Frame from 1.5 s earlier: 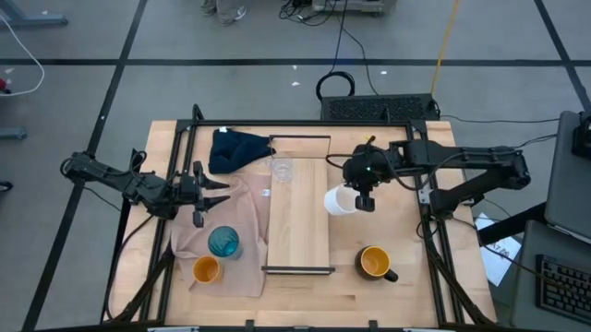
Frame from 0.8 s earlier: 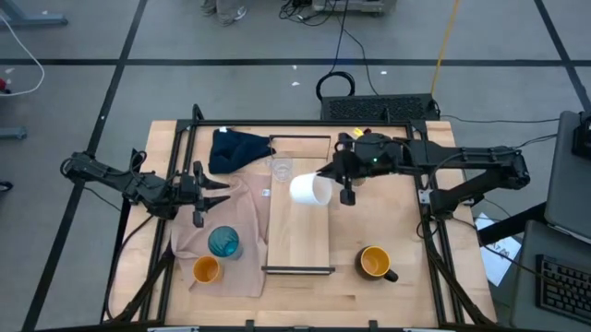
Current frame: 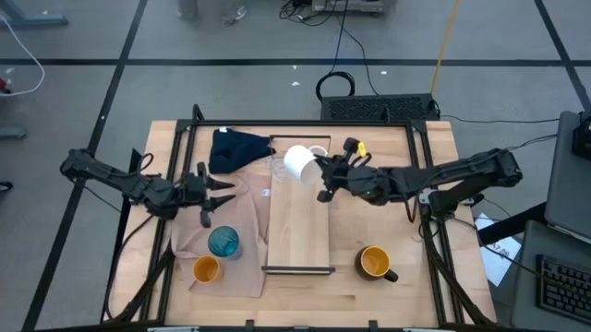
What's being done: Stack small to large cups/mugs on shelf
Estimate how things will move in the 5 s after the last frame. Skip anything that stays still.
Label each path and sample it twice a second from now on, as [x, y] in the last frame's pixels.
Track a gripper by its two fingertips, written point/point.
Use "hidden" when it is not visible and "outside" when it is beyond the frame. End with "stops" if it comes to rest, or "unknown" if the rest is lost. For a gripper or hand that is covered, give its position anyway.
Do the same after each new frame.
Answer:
white mug: [303, 163] [298, 155] [293, 147] [290, 143] [290, 145] [289, 145] stops
robot's left gripper: [235, 186]/[236, 196] [244, 172]/[248, 181] [255, 164]/[263, 170] [256, 165]/[265, 170] [271, 167]/[279, 174] [273, 165]/[281, 171] [271, 161]/[280, 167] [273, 161]/[282, 167] stops
robot's right gripper: [315, 154]/[315, 154] [310, 148]/[310, 148] [311, 142]/[311, 142] [303, 141]/[303, 141] [302, 143]/[302, 143] [302, 143]/[302, 143] [295, 146]/[295, 146] stops

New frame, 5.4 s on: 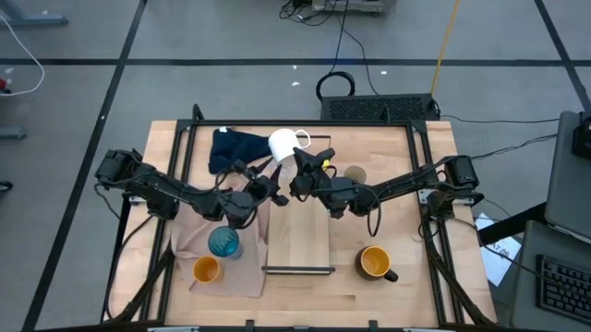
robot's right gripper: [294, 150]/[294, 150] [294, 150]/[294, 150] [295, 150]/[295, 150] [295, 150]/[295, 150] [297, 146]/[297, 146] [298, 137]/[298, 137] [295, 139]/[295, 139] [298, 137]/[298, 137] [293, 143]/[293, 143] stops

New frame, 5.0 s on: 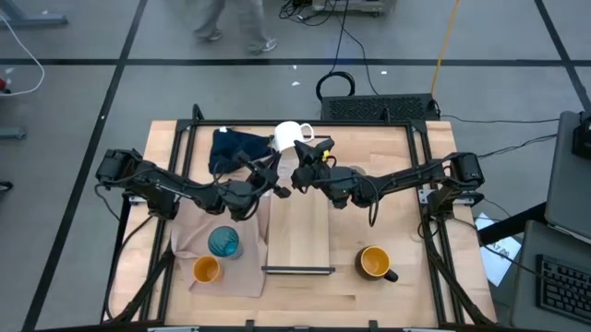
white mug: [290, 140] [290, 139] [288, 138] [293, 136] [293, 134] [288, 134] [292, 149] [304, 184] [316, 218] [329, 242] [334, 255]
robot's left gripper: [280, 151]/[281, 152] [280, 151]/[280, 151] [274, 152]/[276, 154] [274, 154]/[280, 159] [271, 155]/[277, 160] [260, 151]/[266, 155] [270, 159]/[276, 164] [270, 175]/[276, 181] [269, 181]/[275, 187] [283, 201]/[285, 210] [290, 212]/[289, 221]
robot's right gripper: [294, 143]/[294, 143] [294, 143]/[294, 143] [295, 140]/[295, 140] [301, 135]/[301, 135] [301, 135]/[301, 135] [297, 130]/[297, 130] [301, 137]/[301, 137] [309, 177]/[309, 177] [314, 200]/[314, 200] [327, 230]/[327, 230] [331, 243]/[331, 243]

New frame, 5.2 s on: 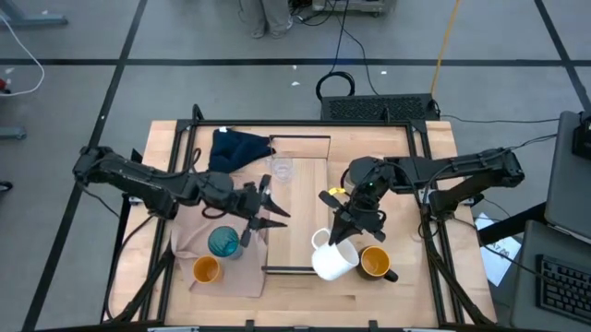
white mug: [334, 258] [330, 256] [330, 256] [328, 252] [320, 250] [319, 248] [322, 244] [321, 241] [312, 238] [300, 230] [306, 218]
robot's left gripper: [290, 216]/[288, 225] [297, 219]/[293, 226] [299, 219]/[294, 225] [305, 215]/[297, 225] [308, 222]/[299, 231] [311, 225]/[303, 233] [311, 225]/[307, 230] [314, 220]/[313, 222] [315, 218]/[315, 218] [318, 212]/[318, 213] [316, 198]/[316, 198]
robot's right gripper: [330, 244]/[330, 244] [327, 244]/[327, 244] [328, 244]/[328, 244] [326, 241]/[326, 241] [317, 238]/[317, 238] [316, 237]/[316, 237] [316, 237]/[316, 237] [314, 235]/[314, 235] [310, 232]/[307, 229] [307, 217]/[304, 214] [324, 200]/[322, 195]

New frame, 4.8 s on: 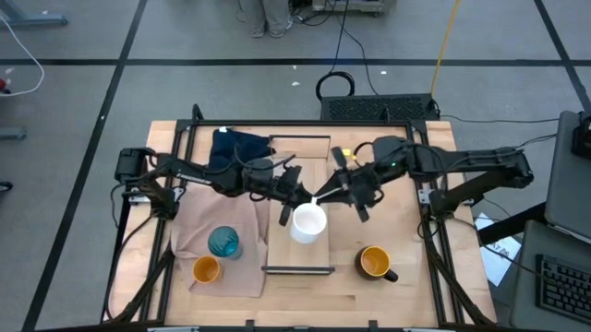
white mug: [308, 222] [301, 211] [294, 199] [286, 189] [280, 184] [270, 182] [258, 187] [253, 191] [270, 185] [277, 188] [282, 191]
robot's left gripper: [320, 203]/[320, 204] [301, 185]/[301, 185] [283, 177]/[283, 177] [266, 171]/[266, 171] [258, 168]/[259, 168] [250, 163]/[250, 164] [256, 165]/[256, 165] [251, 166]/[251, 166] [266, 164]/[266, 164] [272, 168]/[273, 169] [276, 172]/[276, 172]
robot's right gripper: [318, 201]/[316, 197] [325, 193]/[324, 188] [326, 194]/[324, 190] [325, 195]/[323, 191] stops

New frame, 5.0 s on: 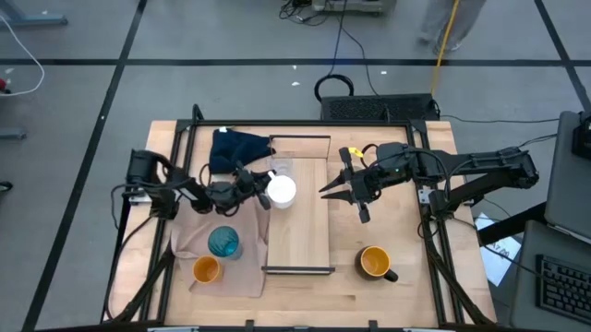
robot's left gripper: [276, 172]/[276, 172] [276, 172]/[276, 173] [275, 171]/[276, 172] [278, 175]/[280, 178] [278, 174]/[282, 180] [278, 173]/[283, 183] [275, 174]/[280, 184] [265, 174]/[268, 185] [244, 182]/[244, 196] [218, 184]/[218, 197] [218, 184]/[217, 197]
robot's right gripper: [321, 196]/[320, 191] [321, 196]/[320, 191] [322, 196]/[320, 192] [322, 196]/[320, 192] [323, 197]/[321, 193] [323, 197]/[321, 193] [323, 198]/[322, 193] [323, 197]/[321, 193] [338, 180]/[338, 175] [366, 180]/[366, 175] [364, 184]/[365, 180]

